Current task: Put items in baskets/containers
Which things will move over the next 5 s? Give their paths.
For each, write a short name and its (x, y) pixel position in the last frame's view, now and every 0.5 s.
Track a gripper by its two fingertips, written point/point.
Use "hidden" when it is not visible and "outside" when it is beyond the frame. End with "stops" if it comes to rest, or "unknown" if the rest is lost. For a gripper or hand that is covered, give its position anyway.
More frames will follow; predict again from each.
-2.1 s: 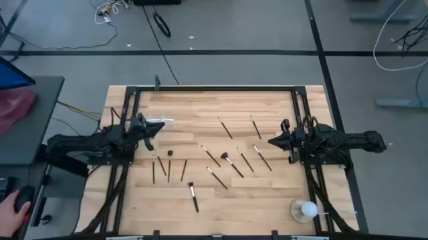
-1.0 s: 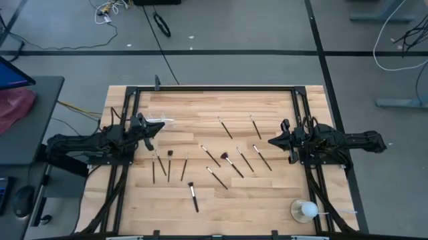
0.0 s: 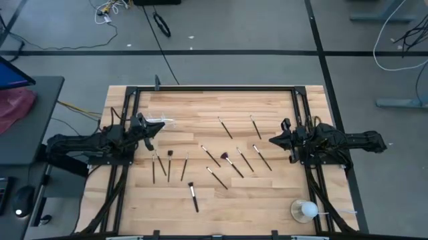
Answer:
thin black makeup brush: (225, 127) (225, 127) (225, 127) (225, 127) (225, 127) (223, 129) (219, 130) (215, 132) (214, 137) (213, 144) (213, 148)
robot's left gripper: (165, 124)/(165, 124) (165, 124)/(165, 124) (165, 124)/(165, 124) (165, 124)/(165, 124) (165, 124)/(165, 124) (165, 124)/(165, 124) (165, 124)/(165, 124) (165, 123)/(165, 123) (172, 130)/(172, 130) (197, 135)/(197, 141) (208, 141)/(206, 151)
robot's right gripper: (270, 140)/(270, 140) (270, 125)/(270, 125) (247, 124)/(248, 124) (226, 127)/(230, 122) (223, 128)/(228, 123) (228, 129)/(228, 128) (226, 128)/(226, 128) (216, 132)/(216, 132) (214, 139)/(214, 139) (214, 146)/(214, 145) (215, 150)/(215, 149)

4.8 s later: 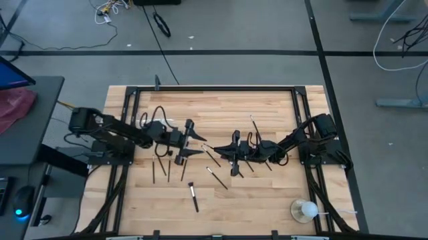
thin black makeup brush: (214, 149) (213, 147) (213, 148) (192, 131) hidden hidden hidden (163, 123) stops
robot's left gripper: (207, 141)/(204, 152) (213, 144)/(211, 153) (213, 148)/(212, 149) (203, 135)/(203, 135) (166, 110)/(167, 111) (165, 110)/(166, 110) (168, 113)/(168, 113) (168, 112)/(171, 115) (173, 106)/(177, 111) (192, 136)/(193, 143) (194, 140)/(194, 148)
robot's right gripper: (215, 150)/(215, 149) (213, 149)/(213, 149) (213, 149)/(213, 149) (220, 142)/(221, 137) (220, 145)/(222, 139) (220, 144)/(222, 139) (220, 144)/(222, 139) (220, 145)/(222, 139) (227, 147)/(229, 142) (253, 155)/(257, 149) (260, 157)/(264, 152)

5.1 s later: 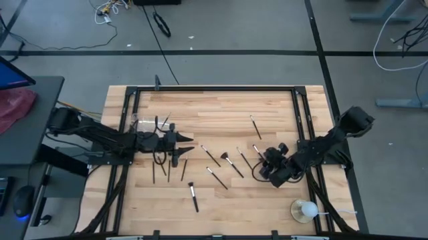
thin black makeup brush: (262, 157) (259, 157) (246, 156) (229, 157) (221, 161) (221, 161) (212, 151) (199, 137) hidden (150, 119) (152, 119)
robot's left gripper: (194, 140)/(195, 148) (196, 141)/(196, 149) (199, 148)/(198, 156) (213, 154)/(212, 163) (217, 156)/(215, 164) (219, 158)/(218, 162) (218, 156)/(218, 157) (180, 120)/(181, 121) (151, 105)/(152, 106) (152, 110)/(153, 110) (154, 115)/(155, 116)
robot's right gripper: (261, 157)/(264, 152) (262, 154)/(262, 154) (243, 155)/(243, 155) (228, 157)/(228, 157) (220, 160)/(220, 160) (220, 160)/(220, 160) (221, 156)/(222, 153) (223, 154)/(225, 149) stops

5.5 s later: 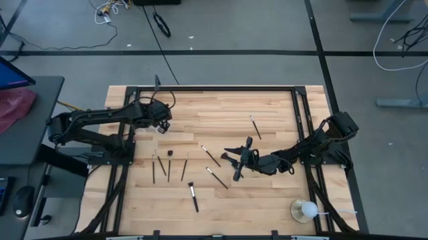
fine-tipped black makeup brush: (185, 167) (185, 167) (185, 167) (185, 167) (185, 167) (184, 166) (184, 164) (183, 163) (200, 162) (223, 162) (224, 164)
robot's left gripper: (153, 114)/(157, 117) (160, 109)/(165, 114) (189, 143)/(191, 150) (189, 162)/(192, 168) (180, 160)/(185, 165) (182, 161)/(188, 168) (182, 162)/(184, 165) (182, 162)/(183, 162) (202, 159)/(203, 160) (225, 163)/(225, 164) (225, 164)/(226, 164)
robot's right gripper: (222, 154)/(224, 149) (223, 155)/(225, 150) (224, 156)/(226, 151) (224, 164)/(225, 159) (225, 169)/(226, 163) (225, 170)/(226, 164) (225, 170)/(226, 164) (226, 168)/(227, 163) (230, 167)/(231, 161) (235, 170)/(234, 162) (230, 170)/(229, 162)

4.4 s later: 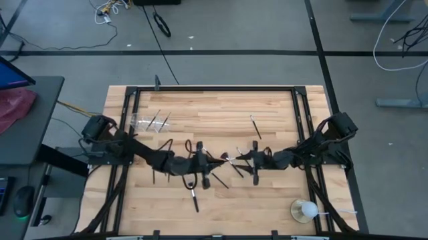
robot's left gripper: (224, 162)/(224, 163) (225, 164)/(226, 164) (225, 163)/(225, 165) (223, 155)/(225, 164) (229, 158)/(230, 163) (228, 158)/(228, 159) (194, 131)/(195, 132) (154, 104)/(155, 104) (142, 108)/(143, 108) (145, 112)/(146, 112) (143, 102)/(144, 102)
robot's right gripper: (235, 166)/(235, 159) (230, 170)/(230, 161) (229, 164)/(229, 163) (226, 162)/(226, 161) (226, 160)/(226, 160) (228, 160)/(228, 157) (241, 163)/(242, 157) stops

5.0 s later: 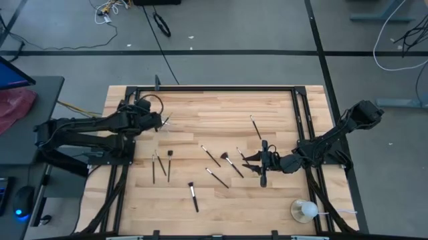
thin black makeup brush: (255, 127) (255, 127) (255, 127) (255, 127) (255, 127) (256, 127) (256, 127) (257, 127) (256, 127) (247, 143) (245, 158)
robot's left gripper: (143, 102)/(144, 102) (146, 108)/(147, 108) (147, 109)/(148, 109) (142, 110)/(146, 112) (151, 105)/(156, 107) (177, 118)/(179, 120) (200, 141)/(201, 142) (204, 144)/(205, 145) (207, 150)/(208, 151) (214, 154)/(215, 159) (239, 150)/(240, 162)
robot's right gripper: (243, 165)/(243, 160) (243, 165)/(243, 160) (243, 165)/(243, 160) (243, 165)/(243, 160) (243, 165)/(243, 160) (247, 152)/(248, 148) (252, 132)/(257, 126) (259, 134)/(263, 131) (262, 133)/(262, 133) (247, 143)/(247, 143) (249, 162)/(249, 162)

